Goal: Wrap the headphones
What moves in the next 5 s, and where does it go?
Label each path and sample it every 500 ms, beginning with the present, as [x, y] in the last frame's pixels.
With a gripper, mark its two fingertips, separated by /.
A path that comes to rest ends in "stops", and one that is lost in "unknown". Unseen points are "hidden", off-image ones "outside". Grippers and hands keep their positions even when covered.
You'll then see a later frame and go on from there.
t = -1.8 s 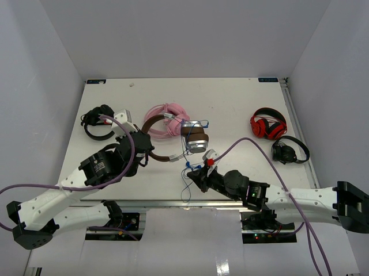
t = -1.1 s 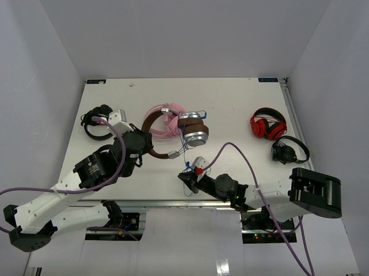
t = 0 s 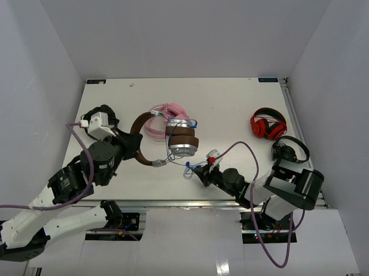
brown and silver headphones with blue cable: [169, 139] [180, 167] [181, 171] [181, 164] [183, 155] [184, 146] [182, 140] [179, 138] [179, 140] [178, 138] [180, 158]
robot's left gripper: [141, 135]/[141, 134] [156, 145]/[157, 145] [163, 158]/[163, 158] [153, 145]/[153, 145] [149, 137]/[150, 137] [152, 135]/[152, 135] [150, 136]/[151, 136] [148, 135]/[148, 134] [149, 137]/[150, 137] [151, 136]/[152, 135] [153, 138]/[154, 138]
robot's right gripper: [193, 169]/[193, 169] [206, 141]/[206, 141] [205, 121]/[205, 121] [196, 137]/[196, 137] [187, 153]/[187, 153] [181, 172]/[181, 172] [180, 187]/[180, 187] [184, 181]/[184, 181] [182, 176]/[182, 176] [175, 181]/[175, 180] [180, 175]/[180, 175]

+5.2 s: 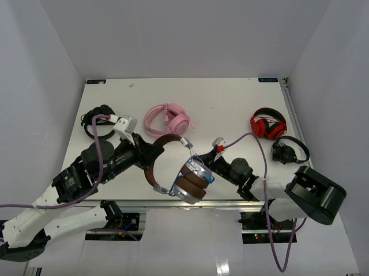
brown and silver headphones with blue cable: [181, 170] [183, 178] [184, 175] [181, 156] [184, 151] [185, 168] [189, 166] [191, 162] [189, 152] [184, 144] [181, 141]
robot's left gripper: [164, 147]/[164, 148] [163, 154]/[164, 154] [162, 151]/[163, 152] [148, 137]/[149, 137] [149, 136]/[149, 136] [154, 151]/[155, 151] [161, 149]/[161, 149] [162, 148]/[163, 148] [157, 146]/[158, 146] [151, 141]/[152, 141] [149, 141]/[150, 141]
robot's right gripper: [191, 157]/[191, 157] [210, 128]/[210, 128] [208, 124]/[208, 124] [199, 154]/[199, 154] [188, 163]/[188, 163] [190, 144]/[190, 144] [188, 149]/[188, 149] [182, 161]/[182, 161] [176, 178]/[176, 178] [181, 184]/[181, 184] [188, 179]/[188, 179]

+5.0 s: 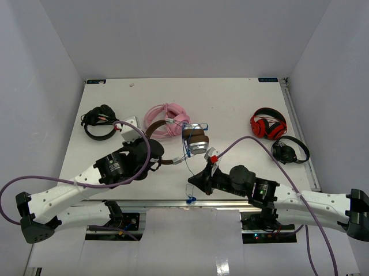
brown and silver headphones with blue cable: [181, 141] [182, 141] [184, 140] [185, 138] [184, 137] [179, 155] [181, 184] [185, 180] [188, 173] [191, 163] [192, 154]
robot's left gripper: [149, 141]/[150, 141] [151, 142]/[152, 142] [154, 140]/[154, 140] [155, 139]/[155, 138] [154, 138]/[155, 137] [150, 144]/[151, 144] [164, 158]/[165, 159] [168, 160]/[168, 160] [165, 151]/[166, 152] [161, 144]/[161, 145] [160, 142]/[161, 142]
robot's right gripper: [188, 179]/[188, 179] [183, 176]/[184, 175] [178, 172]/[181, 168] [181, 183]/[184, 179] [183, 185]/[184, 183] [192, 180]/[194, 178] [201, 151]/[203, 149] [209, 132]/[211, 131] [201, 139]/[203, 136] [197, 146]/[198, 144] [195, 153]/[196, 151]

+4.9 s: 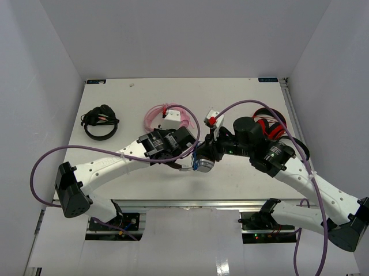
brown and silver headphones with blue cable: [193, 155] [191, 151] [188, 148] [186, 143] [185, 141] [185, 144] [186, 152] [194, 157] [206, 160] [211, 162] [211, 162]
robot's left gripper: [160, 142]/[160, 142] [161, 143]/[162, 143] [156, 142]/[157, 142] [154, 139]/[155, 138] [154, 138]/[155, 138] [154, 139]/[155, 139] [156, 145]/[157, 145] [167, 150]/[167, 150] [180, 152]/[180, 152] [190, 153]/[190, 153] [189, 151]/[197, 151]
robot's right gripper: [196, 151]/[197, 148] [192, 158]/[194, 156] [193, 156]/[194, 155] [191, 159]/[194, 157] [192, 159]/[194, 157] [196, 157]/[200, 154] [211, 158]/[216, 154] [219, 158]/[225, 154] [221, 157]/[228, 153] stops

